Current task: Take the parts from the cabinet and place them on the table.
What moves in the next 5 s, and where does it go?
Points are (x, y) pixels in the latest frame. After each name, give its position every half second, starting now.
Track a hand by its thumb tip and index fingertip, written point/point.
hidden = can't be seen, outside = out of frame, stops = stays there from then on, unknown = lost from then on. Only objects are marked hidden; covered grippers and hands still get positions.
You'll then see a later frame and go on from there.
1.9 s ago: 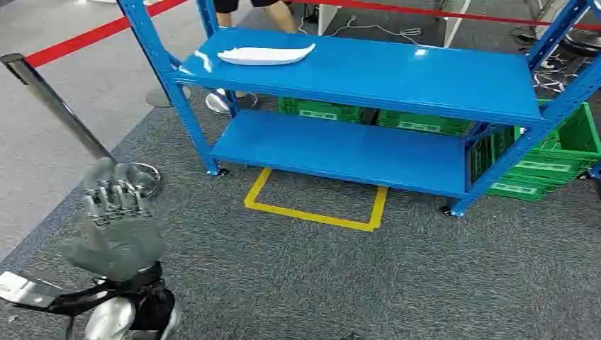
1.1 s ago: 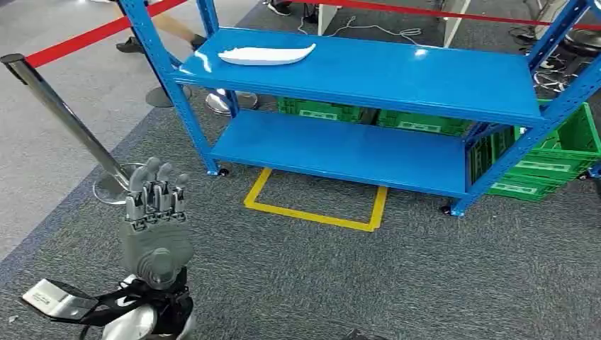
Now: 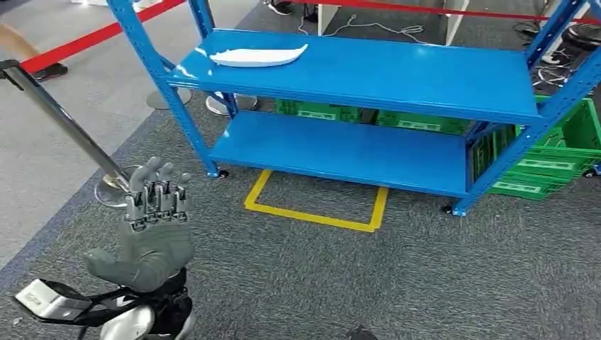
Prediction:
white curved plastic part: (258, 57) (277, 55) (270, 57) (271, 60) (274, 64) (266, 69) (266, 80) (272, 87) (274, 95) (288, 99) (284, 106)
left robot hand: (88, 256)/(155, 160) (95, 249)/(160, 158) (98, 244)/(166, 158) (107, 242)/(178, 159) (119, 243)/(192, 161) (125, 241)/(198, 162) (132, 238)/(203, 163) (136, 236)/(201, 163) (138, 235)/(204, 162) (144, 230)/(211, 161) (163, 227)/(229, 164)

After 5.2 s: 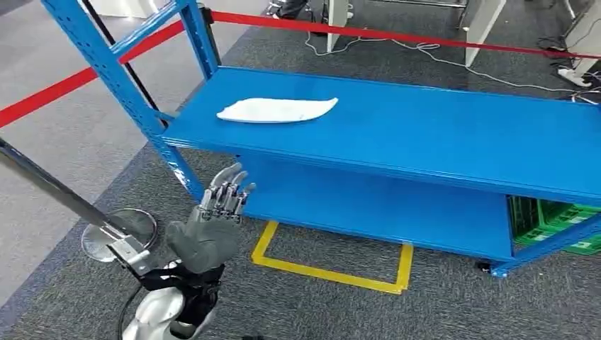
white curved plastic part: (276, 110) (289, 119) (275, 122) (270, 130) (270, 138) (268, 146) (267, 153) (266, 162) (265, 172) (288, 175) (268, 175)
left robot hand: (173, 226)/(238, 166) (177, 224)/(240, 166) (181, 226)/(244, 168) (183, 226)/(247, 169) (185, 225)/(248, 169) (182, 227)/(246, 169) (177, 230)/(243, 168) (173, 229)/(240, 167) (169, 228)/(236, 166) (175, 224)/(244, 163) (176, 224)/(246, 165)

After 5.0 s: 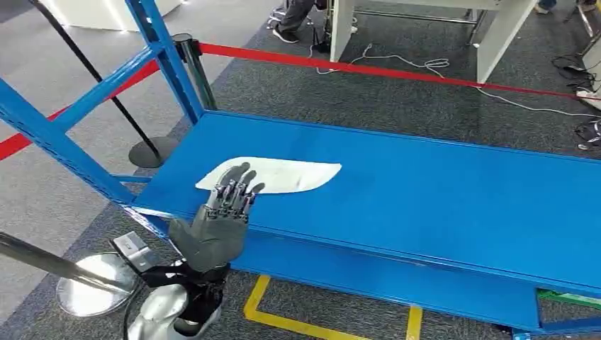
white curved plastic part: (268, 175) (289, 175) (269, 176) (286, 176) stops
left robot hand: (176, 224)/(246, 165) (174, 224)/(242, 164) (168, 224)/(237, 165) (167, 225)/(235, 166) (173, 224)/(240, 165) (243, 210)/(254, 147) (309, 201)/(292, 140) (307, 209)/(312, 153) (298, 211)/(306, 161) (288, 212)/(294, 168) (280, 210)/(283, 177)

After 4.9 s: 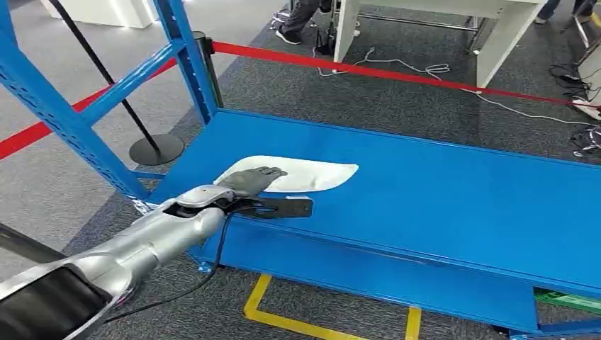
white curved plastic part: (285, 175) (284, 174) (283, 172) (284, 173) (281, 179) (281, 178) (276, 176) (270, 174) (267, 172) (265, 168) (251, 150)
left robot hand: (280, 212)/(285, 173) (280, 199)/(280, 181) (282, 189)/(281, 176) (280, 189)/(283, 176) (266, 217)/(281, 178) (257, 219)/(268, 176) (253, 202)/(257, 182) (249, 195)/(252, 181) (248, 193)/(251, 180) (247, 191)/(250, 177) (241, 182)/(235, 168)

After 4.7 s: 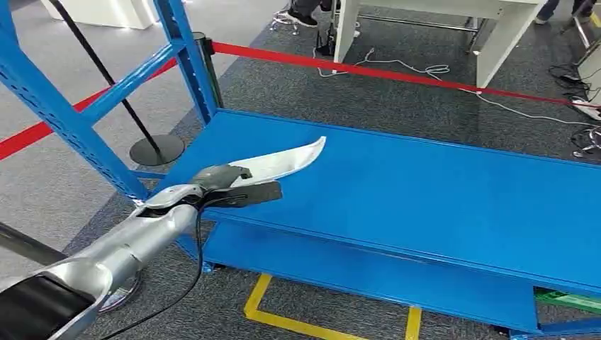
white curved plastic part: (264, 166) (242, 139) (208, 120) (195, 123) (208, 139) (206, 149) (193, 152) (187, 153) (189, 154) (211, 154) (240, 153)
left robot hand: (246, 191)/(250, 176) (238, 175)/(225, 163) (221, 171)/(197, 158) (212, 191)/(188, 173) (222, 218)/(197, 196) (220, 230)/(195, 208) (210, 231)/(186, 209) (206, 230)/(182, 209) (207, 229)/(183, 208) (219, 223)/(195, 201) (237, 212)/(214, 190)

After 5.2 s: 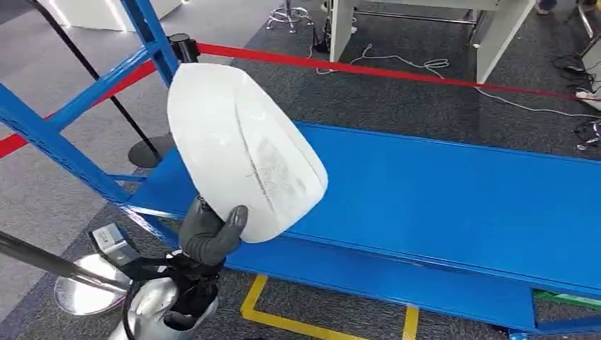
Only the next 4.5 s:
white curved plastic part: (244, 152) (260, 158) (270, 162) (270, 160) (270, 161) (269, 162) (269, 163) (259, 163) (248, 164) (237, 165)
left robot hand: (240, 209)/(218, 188) (254, 209)/(232, 187) (260, 213)/(238, 190) (261, 211)/(238, 188) (260, 211)/(238, 188) (259, 211)/(237, 188) (261, 213)/(239, 190) (253, 211)/(230, 188) (244, 213)/(222, 191) (236, 215)/(213, 194)

